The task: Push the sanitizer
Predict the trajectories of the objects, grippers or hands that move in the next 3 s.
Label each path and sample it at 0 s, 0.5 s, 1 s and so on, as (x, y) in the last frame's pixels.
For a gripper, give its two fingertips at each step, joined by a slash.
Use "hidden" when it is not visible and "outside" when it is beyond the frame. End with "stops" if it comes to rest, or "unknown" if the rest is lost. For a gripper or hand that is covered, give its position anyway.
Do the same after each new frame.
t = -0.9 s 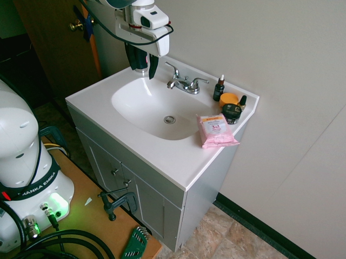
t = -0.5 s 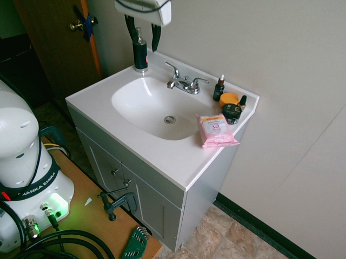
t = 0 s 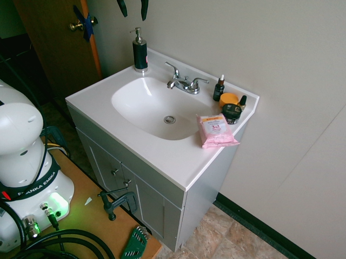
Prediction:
gripper: (145, 16)/(127, 12) (143, 11)/(129, 8) (141, 17)/(135, 16) (141, 24)/(139, 23) (138, 26)/(138, 26) (138, 27)/(138, 27) (144, 15)/(144, 15)

